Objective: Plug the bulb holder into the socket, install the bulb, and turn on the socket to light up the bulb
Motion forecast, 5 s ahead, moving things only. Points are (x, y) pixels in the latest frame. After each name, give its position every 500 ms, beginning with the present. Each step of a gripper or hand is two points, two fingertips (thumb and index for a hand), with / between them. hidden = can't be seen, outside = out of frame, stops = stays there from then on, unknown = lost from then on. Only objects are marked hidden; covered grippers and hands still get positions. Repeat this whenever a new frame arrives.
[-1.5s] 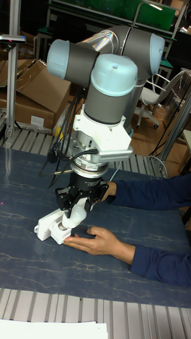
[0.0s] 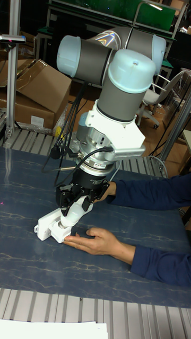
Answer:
white light bulb: (72, 215) (71, 215) (71, 216) (71, 216) (71, 216) (70, 216) (70, 216) (72, 217) (76, 218) (79, 218) (79, 218)
black robot gripper: (64, 215)/(85, 210) (66, 219)/(87, 213) (68, 222)/(88, 215) (69, 225)/(88, 217) (68, 225)/(87, 218) (66, 222)/(85, 216) (64, 220)/(82, 215) (66, 219)/(84, 214) (70, 220)/(88, 214) (75, 221)/(92, 214) (75, 221)/(91, 213)

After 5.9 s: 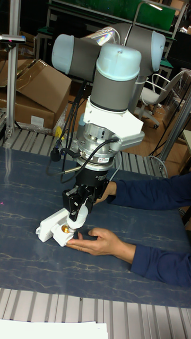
white light bulb: (77, 218) (75, 217) (73, 217) (72, 217) (72, 217) stops
black robot gripper: (73, 220)/(89, 212) (71, 219)/(86, 211) (69, 220)/(85, 212) (69, 220)/(84, 212) (68, 221)/(84, 213) (67, 221)/(83, 213) (67, 222)/(83, 214) stops

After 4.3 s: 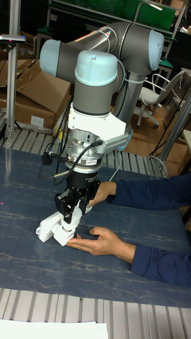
white light bulb: (72, 219) (71, 219) (71, 219) (70, 218) (70, 218) (70, 218) (70, 218) (71, 218) (72, 218) (74, 219) (76, 219)
black robot gripper: (68, 223)/(83, 214) (67, 223)/(83, 215) (66, 222)/(82, 215) (65, 221)/(82, 215) (64, 220)/(82, 216) (63, 220)/(82, 216) (63, 220)/(82, 216) (64, 220)/(83, 217) (65, 221)/(84, 217) (68, 221)/(87, 216) (71, 221)/(90, 216)

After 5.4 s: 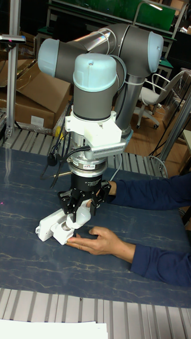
white light bulb: (78, 220) (76, 219) (74, 219) (73, 219) (72, 219) (72, 219) (72, 218) (72, 217) (72, 217) (72, 217) (73, 218)
black robot gripper: (74, 222)/(93, 215) (71, 222)/(91, 215) (69, 221)/(90, 215) (69, 218)/(89, 213) (68, 216)/(89, 211) (77, 212)/(96, 208) (83, 210)/(102, 207) (89, 209)/(107, 207) (95, 208)/(112, 207) (95, 208)/(110, 207) (93, 208)/(106, 208)
hand on the left: (89, 231)/(67, 240) (89, 231)/(67, 240) (88, 232)/(66, 240) (88, 232)/(66, 240) (87, 233)/(67, 240) (84, 233)/(67, 242) (81, 232)/(66, 239) (78, 230)/(64, 235) (75, 228)/(63, 231) (76, 226)/(62, 228) (79, 224)/(61, 226)

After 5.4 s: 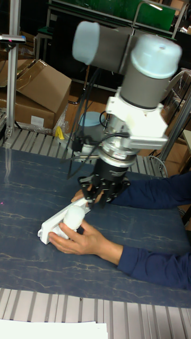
white light bulb: (74, 218) (73, 219) (73, 219) (73, 219) (76, 222) (80, 224) (79, 222) stops
white bulb holder: (64, 234) (64, 234) (64, 234) (64, 235) (67, 237) (70, 239) (70, 237) stops
white power strip: (66, 220) (66, 220) (66, 220) (66, 220) (67, 221) (69, 222) stops
black robot gripper: (91, 209)/(102, 208) (94, 211)/(103, 210) (98, 212)/(103, 212) (101, 214)/(104, 214) (98, 213)/(101, 213) (95, 212)/(98, 212) (88, 210)/(92, 210) (81, 211)/(90, 210) (75, 213)/(90, 211) (74, 214)/(89, 210) (74, 216)/(89, 208)
hand on the left: (81, 222)/(60, 225) (80, 223)/(60, 228) (80, 224)/(60, 231) (79, 225)/(59, 234) (82, 230)/(65, 241) (85, 234)/(71, 247) (82, 235)/(70, 243) (82, 236)/(70, 244) (82, 236)/(70, 246) (82, 237)/(69, 246) (81, 237)/(68, 245)
hand on the right: (87, 205)/(72, 201) (87, 205)/(72, 201) (87, 205)/(72, 201) (87, 206)/(72, 201) (88, 206)/(73, 202) (89, 207)/(75, 203) (91, 206)/(75, 203) stops

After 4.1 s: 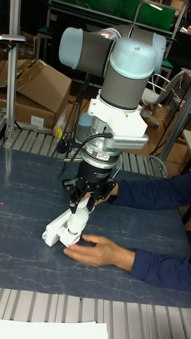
black robot gripper: (73, 213)/(90, 211) (74, 214)/(89, 209) (74, 216)/(89, 208) (74, 218)/(88, 209) (73, 221)/(86, 211) (73, 222)/(86, 212) (73, 224)/(86, 213) (73, 224)/(87, 214) (73, 225)/(87, 214) (72, 224)/(87, 215) (71, 223)/(87, 216)

